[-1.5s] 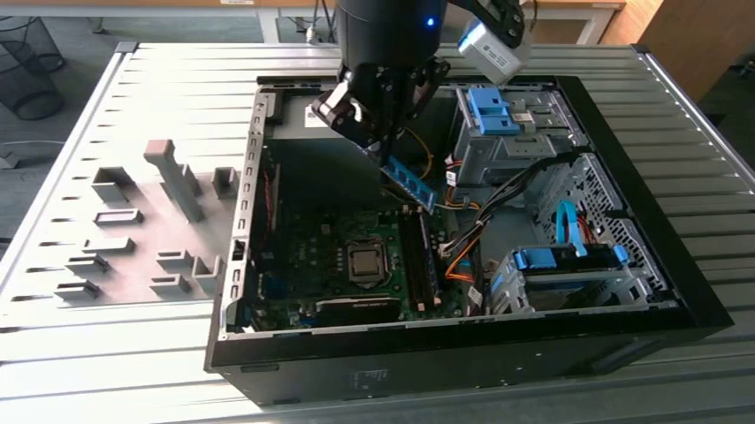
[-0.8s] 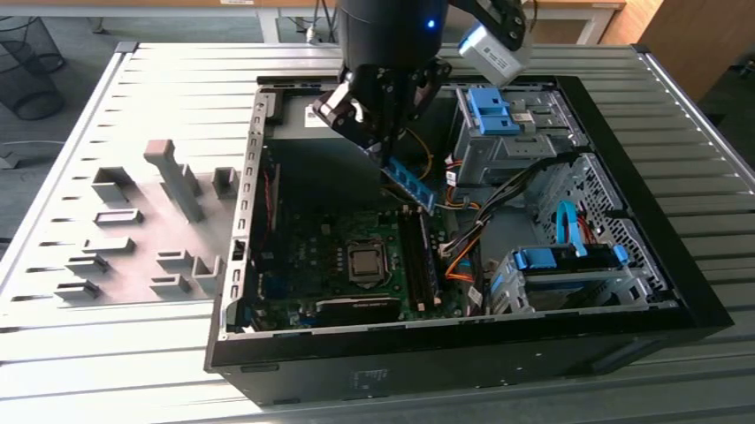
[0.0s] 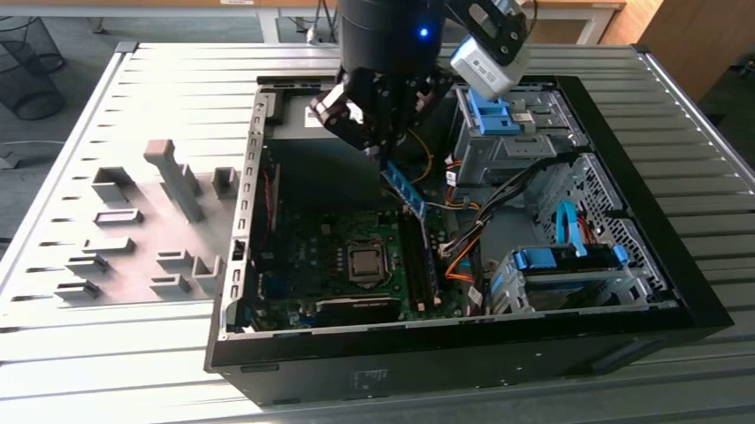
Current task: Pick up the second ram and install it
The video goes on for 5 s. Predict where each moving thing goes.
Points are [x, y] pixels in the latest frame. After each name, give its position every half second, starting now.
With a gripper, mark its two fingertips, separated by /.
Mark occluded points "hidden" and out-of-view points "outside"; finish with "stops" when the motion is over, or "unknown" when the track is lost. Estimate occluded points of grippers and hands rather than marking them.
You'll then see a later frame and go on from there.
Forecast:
blue RAM stick: [399, 184] [396, 187] [393, 191] [390, 195] [390, 198] [393, 200] [396, 203] [409, 208] [417, 213] [419, 216] [420, 219]
gripper: [383, 168]/[379, 169] [383, 170]/[379, 171] [383, 172]/[379, 173] [383, 174]/[379, 175] [383, 177]/[379, 177] [385, 179]/[381, 179] [396, 181]/[392, 181] [408, 183]/[404, 184] [413, 187]/[410, 188] [416, 192]/[412, 192] [416, 196]/[412, 196]

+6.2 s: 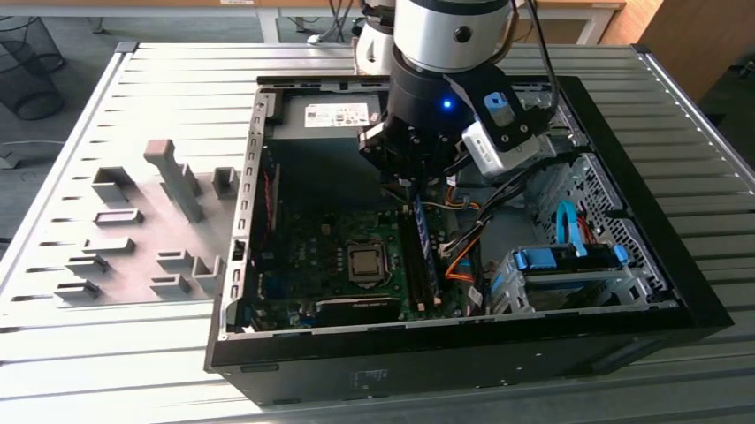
blue RAM stick: [420, 223] [420, 224] [420, 224] [421, 224] [425, 225] [426, 227] [426, 229] [426, 232] [425, 235] [424, 240] [423, 244]
gripper: [416, 199]/[413, 200] [416, 200]/[412, 200] [416, 201]/[412, 201] [416, 201]/[412, 201] [422, 202]/[418, 202] [422, 207]/[418, 207] [422, 207]/[418, 207] [422, 208]/[418, 208] [422, 214]/[418, 214] [421, 219]/[417, 219] [420, 224]/[417, 224]

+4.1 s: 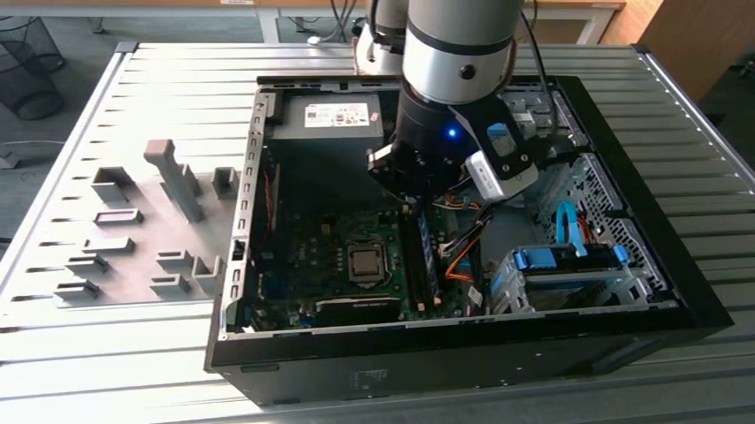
blue RAM stick: [425, 236] [424, 241] [423, 245] [423, 249] [423, 251] [423, 254] stops
gripper: [422, 215]/[418, 215] [421, 220]/[417, 220] [420, 225]/[417, 225] [419, 230]/[416, 230] [419, 230]/[416, 230] [419, 232]/[416, 233] [419, 241]/[416, 241] [419, 245]/[415, 245] stops

